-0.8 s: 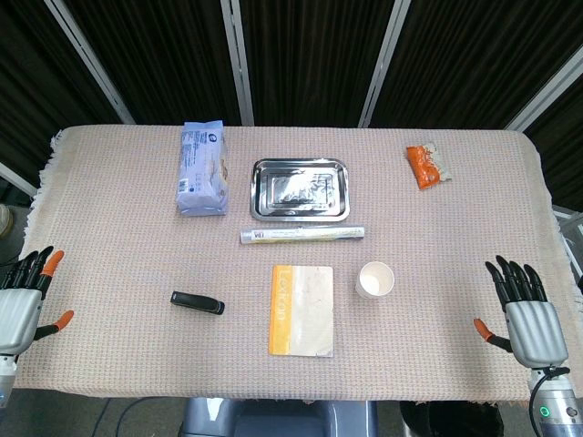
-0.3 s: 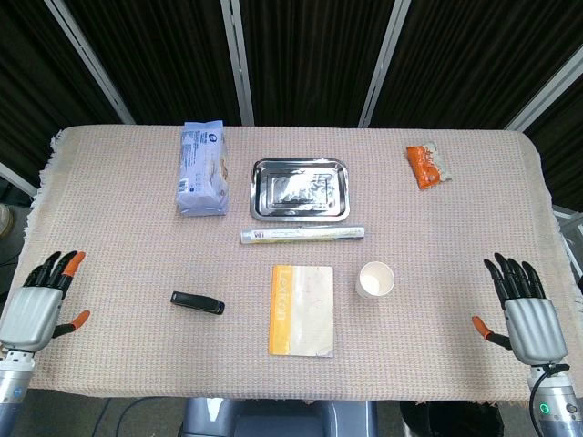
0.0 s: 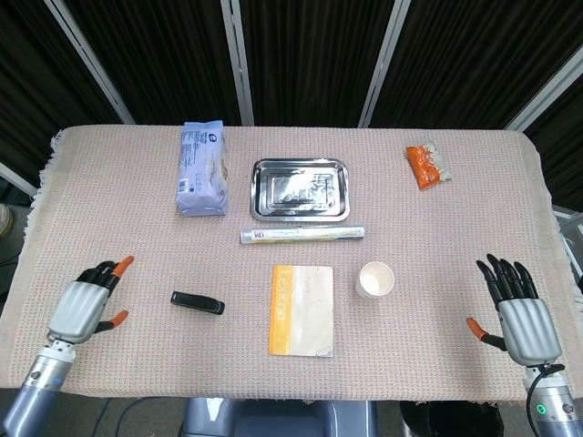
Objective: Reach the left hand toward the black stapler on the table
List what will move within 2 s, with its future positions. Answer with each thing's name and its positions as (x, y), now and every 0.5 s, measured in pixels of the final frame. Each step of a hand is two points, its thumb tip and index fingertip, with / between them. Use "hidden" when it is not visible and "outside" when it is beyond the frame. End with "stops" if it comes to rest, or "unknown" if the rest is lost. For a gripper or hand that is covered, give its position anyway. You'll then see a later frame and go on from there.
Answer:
black stapler: (198, 303) (198, 303) (201, 302) (243, 298) (293, 299)
left robot hand: (127, 312)/(132, 258) (190, 318)/(204, 281) (207, 312)/(213, 287) (251, 307)/(255, 285) (301, 308)/(308, 286)
right robot hand: (468, 319)/(477, 261) (470, 320)/(480, 261) (477, 318)/(490, 260) (480, 316)/(495, 258) (485, 317)/(501, 258)

